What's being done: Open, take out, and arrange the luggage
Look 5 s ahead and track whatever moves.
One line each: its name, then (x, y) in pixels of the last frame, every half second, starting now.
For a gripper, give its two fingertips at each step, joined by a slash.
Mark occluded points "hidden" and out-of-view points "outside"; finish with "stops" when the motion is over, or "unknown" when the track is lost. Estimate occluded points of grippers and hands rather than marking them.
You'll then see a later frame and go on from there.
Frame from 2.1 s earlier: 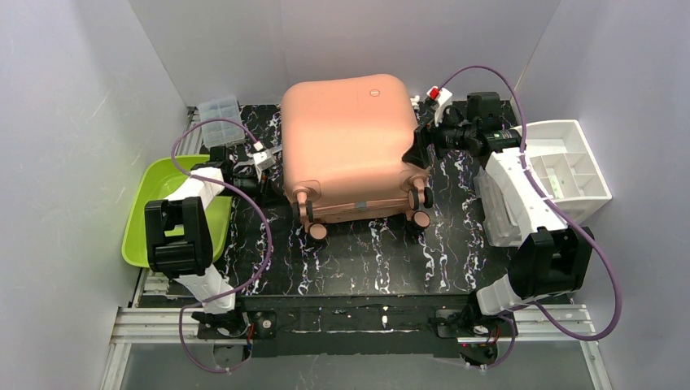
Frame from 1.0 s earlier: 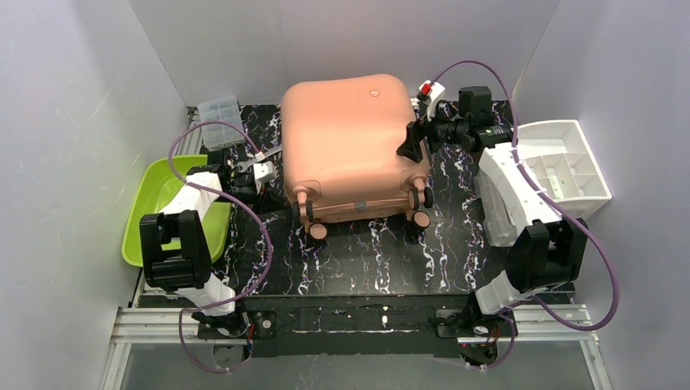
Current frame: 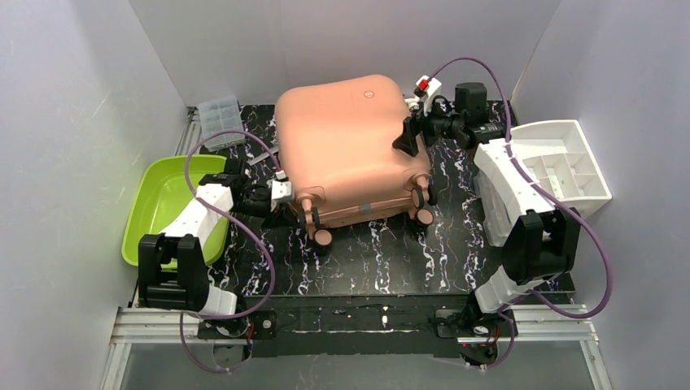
pink hard-shell suitcase: (351, 152) (351, 152) (350, 152) (350, 152) (349, 151) (348, 144) (347, 139) (349, 136) stops
robot's left gripper: (298, 223)/(298, 226) (300, 226)/(300, 228) (305, 233)/(305, 234) (280, 200)/(283, 212) (271, 193)/(284, 209) (281, 200)/(294, 215) (286, 199)/(298, 214) (326, 204)/(328, 224) (336, 200)/(339, 216) (354, 209)/(355, 227) (346, 200)/(358, 224)
robot's right gripper: (393, 145)/(410, 127) (393, 144)/(411, 127) (395, 149)/(415, 133) (399, 154)/(416, 136) (422, 214)/(441, 192) (425, 193)/(450, 176) (437, 155)/(465, 139) (413, 150)/(438, 134) (414, 172)/(437, 153) (409, 181)/(430, 163) (409, 192)/(429, 175)

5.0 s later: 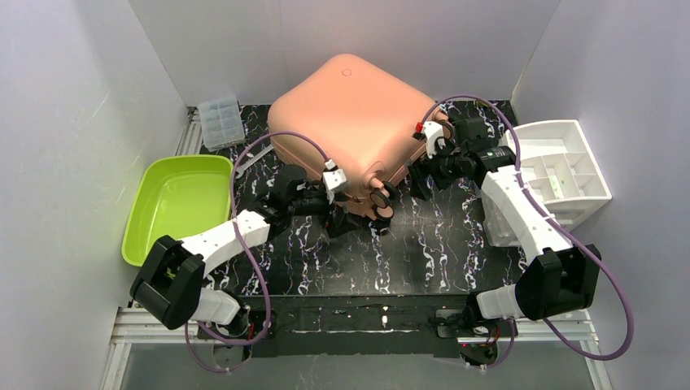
robot's left gripper: (349, 199)/(360, 226) (369, 204)/(373, 237) (354, 184)/(362, 217) (355, 194)/(362, 225) (357, 200)/(362, 231) (360, 225)/(356, 254) (338, 159)/(345, 191) (336, 210)/(342, 232) (353, 208)/(357, 230) (337, 154)/(347, 175) (286, 92)/(307, 95)
robot's right gripper: (411, 193)/(431, 175) (413, 200)/(433, 182) (414, 201)/(433, 182) (413, 204)/(433, 186) (412, 209)/(431, 190) (408, 206)/(427, 189) (390, 215)/(406, 199) (396, 199)/(415, 180) (401, 187)/(421, 164) (393, 191)/(406, 163) (393, 162)/(415, 141)

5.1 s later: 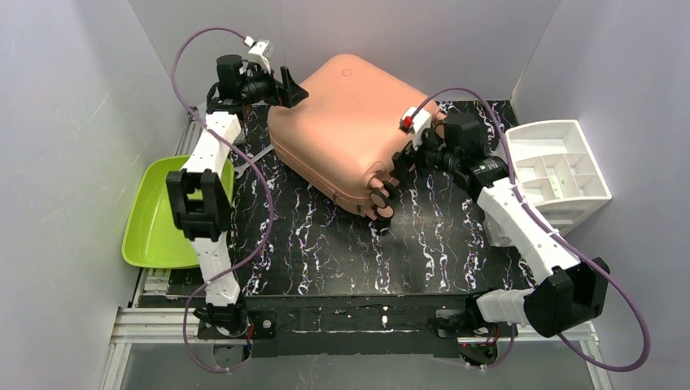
pink hard-shell suitcase: (354, 135) (354, 135) (347, 136) (339, 137) (337, 138) (337, 138) (335, 135) (337, 127) stops
robot's left gripper: (288, 88)/(309, 93) (287, 94)/(305, 92) (276, 108)/(296, 105) (259, 120)/(281, 115) (242, 113)/(267, 115) (265, 118)/(291, 122) (260, 113)/(285, 115) (261, 127)/(285, 131) (268, 136)/(290, 139) (248, 140)/(273, 144) (239, 157)/(266, 160)
robot's right gripper: (390, 172)/(410, 149) (437, 112)/(462, 115) (424, 109)/(435, 116) (414, 101)/(433, 101) (413, 168)/(432, 146) (399, 222)/(404, 193) (382, 208)/(396, 186) (403, 170)/(427, 153) (416, 161)/(442, 145) (404, 181)/(427, 161) (386, 192)/(405, 171)

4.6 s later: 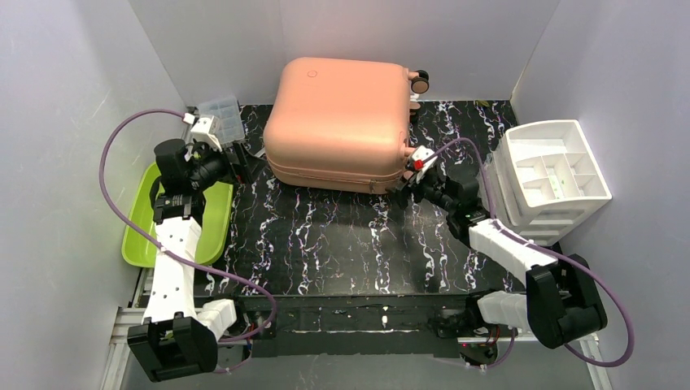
robot's left gripper: (240, 156)/(267, 160) (239, 157)/(265, 159) (240, 155)/(266, 158) (261, 118)/(285, 123) (317, 115)/(338, 119) (321, 116)/(343, 122) (318, 117)/(341, 125) stops
robot's right gripper: (387, 186)/(406, 165) (389, 195)/(409, 178) (393, 191)/(406, 181) (395, 188)/(400, 185) (391, 189)/(403, 181) (395, 183)/(398, 181) (404, 180)/(406, 179) (409, 176)/(417, 173) (403, 185)/(415, 176) (399, 185)/(412, 173) (395, 187)/(407, 175)

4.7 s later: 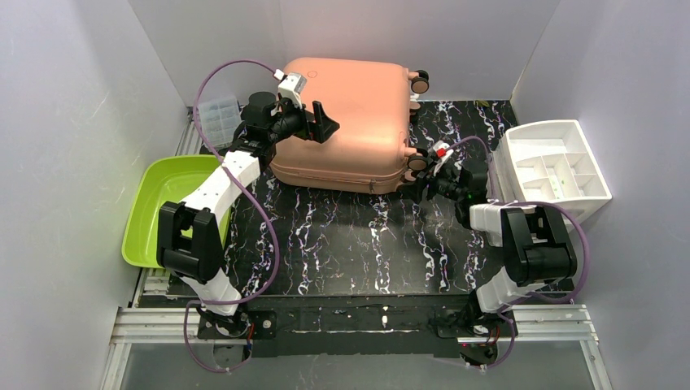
robot's right gripper: (398, 185)/(411, 173) (395, 187)/(407, 175) (397, 183)/(407, 175) (399, 182)/(406, 176) (404, 178)/(408, 175) (400, 181)/(409, 173) (398, 180)/(404, 175) (397, 179)/(402, 174) (401, 176)/(402, 175) (403, 175)/(404, 174) (406, 173)/(407, 172)

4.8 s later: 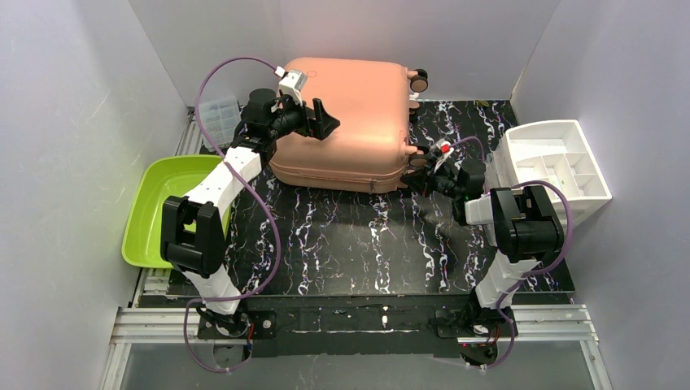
pink hard-shell suitcase: (340, 125) (340, 125) (340, 125) (340, 125) (340, 125) (340, 125) (340, 125) (340, 125) (340, 125) (341, 137) (342, 144)
robot's left gripper: (317, 115)/(340, 123) (317, 116)/(340, 124) (317, 116)/(340, 125) (318, 116)/(340, 127) (319, 118)/(340, 130) (315, 122)/(336, 135) (256, 143)/(282, 160) (250, 189)/(274, 205) (237, 182)/(262, 190) (242, 163)/(265, 167) (254, 158)/(276, 162)
robot's right gripper: (403, 176)/(404, 175) (411, 169)/(412, 169) (412, 149)/(412, 149) (409, 123)/(410, 123) (412, 110)/(413, 110) (420, 137)/(438, 129) (427, 141)/(446, 117) (410, 162)/(420, 138) (400, 178)/(404, 153) (383, 228)/(376, 199) (410, 145)/(430, 117)

